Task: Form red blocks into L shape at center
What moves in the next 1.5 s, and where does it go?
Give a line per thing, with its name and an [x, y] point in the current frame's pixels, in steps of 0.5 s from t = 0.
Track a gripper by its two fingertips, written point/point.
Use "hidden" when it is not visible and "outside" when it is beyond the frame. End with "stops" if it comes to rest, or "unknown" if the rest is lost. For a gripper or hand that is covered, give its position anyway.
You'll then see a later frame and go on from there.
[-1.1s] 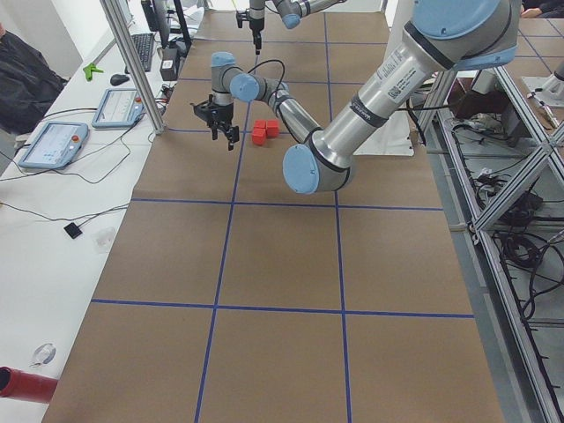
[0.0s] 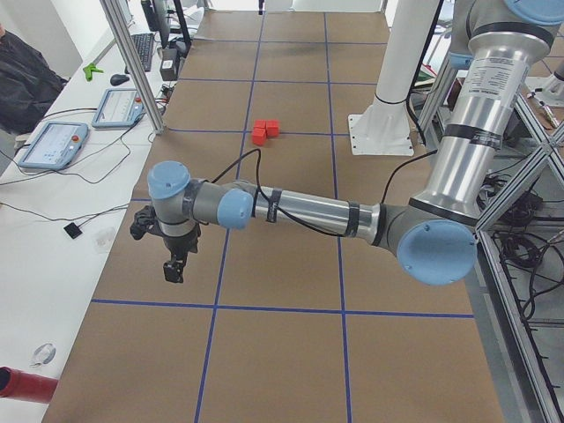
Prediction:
robot's left gripper: [180, 284]/[195, 256] [211, 325]/[225, 293] [219, 322]/[230, 290] [222, 321]/[233, 288]
robot's right gripper: [262, 15]/[262, 8] [266, 13]/[268, 6] [270, 8]/[272, 2] [273, 5]/outside

